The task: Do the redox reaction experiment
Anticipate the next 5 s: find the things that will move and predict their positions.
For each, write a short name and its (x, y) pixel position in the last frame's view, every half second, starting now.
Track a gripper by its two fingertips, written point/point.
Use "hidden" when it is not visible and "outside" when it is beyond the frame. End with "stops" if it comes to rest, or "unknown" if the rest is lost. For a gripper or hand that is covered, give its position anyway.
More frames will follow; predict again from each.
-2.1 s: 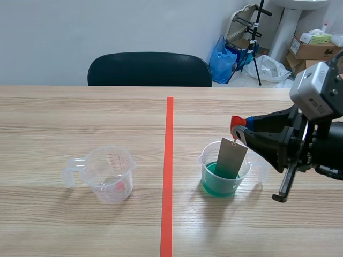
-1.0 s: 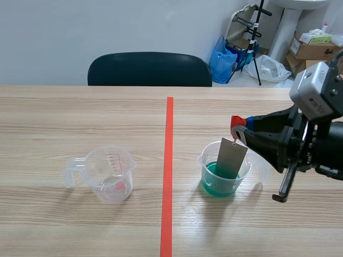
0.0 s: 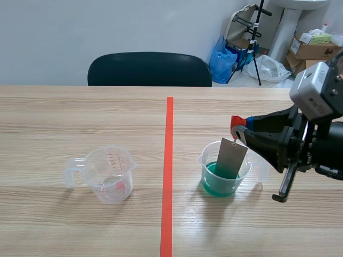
metal plate with red handle: (229, 158) (229, 158) (229, 158) (229, 158) (229, 158) (229, 158) (229, 158) (229, 158) (229, 158) (229, 158) (234, 147)
robot's right gripper: (239, 127)/(239, 126) (239, 127)/(239, 126) (239, 127)/(239, 126) (239, 127)/(239, 126) (239, 127)/(239, 126) (239, 127)/(239, 126) (239, 127)/(239, 126) (239, 127)/(239, 126) (239, 127)/(239, 126) (239, 127)/(239, 126) (244, 110)/(244, 110)

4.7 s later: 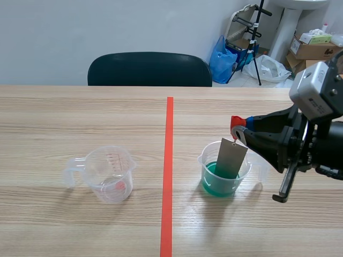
metal plate with red handle: (229, 158) (237, 139) (239, 127) (243, 112) (247, 98) (248, 94) stops
robot's right gripper: (238, 126)/(239, 125) (247, 103)/(247, 102) (253, 83)/(253, 83) (256, 58)/(256, 58) (263, 42)/(263, 41) stops

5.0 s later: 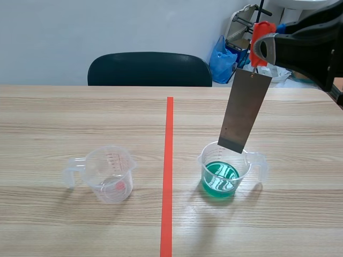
robot's left gripper: outside outside outside outside (44, 151)/(44, 151) (149, 128)/(149, 128) (186, 125)/(186, 125) (196, 126)/(196, 126) (193, 126)/(193, 126) (72, 135)/(72, 135) outside

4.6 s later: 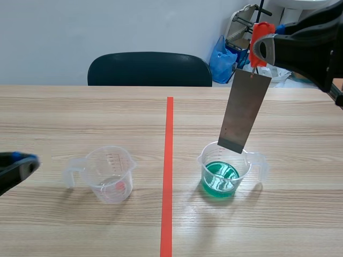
robot's left gripper: (30, 155)/(30, 155) outside outside outside stops

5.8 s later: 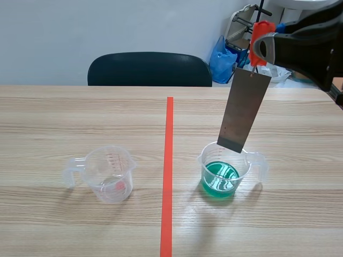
metal plate with red handle: (247, 94) (227, 81) (164, 79) (87, 91) (73, 105) (91, 111) (86, 111) stops
robot's right gripper: (262, 40)/(263, 40) (239, 25)/(240, 25) (163, 22)/(164, 22) (74, 31)/(75, 30) (55, 54)/(56, 53) (71, 68)/(72, 68) (69, 65)/(70, 65) stops

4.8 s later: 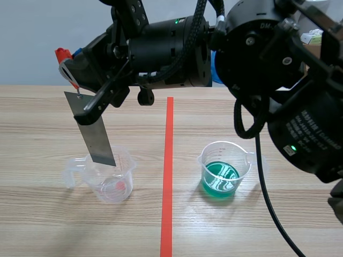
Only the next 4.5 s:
metal plate with red handle: (86, 112) (86, 112) (86, 112) (86, 112) (85, 112) (90, 125) (99, 138) (109, 142) (105, 149) (99, 161)
robot's right gripper: (69, 65)/(70, 65) (69, 65)/(70, 65) (69, 65)/(70, 65) (69, 65)/(70, 65) (69, 65)/(70, 64) (79, 78)/(80, 78) (94, 108)/(95, 107) (99, 110)/(99, 109) (99, 110)/(99, 109) (82, 159)/(105, 107)

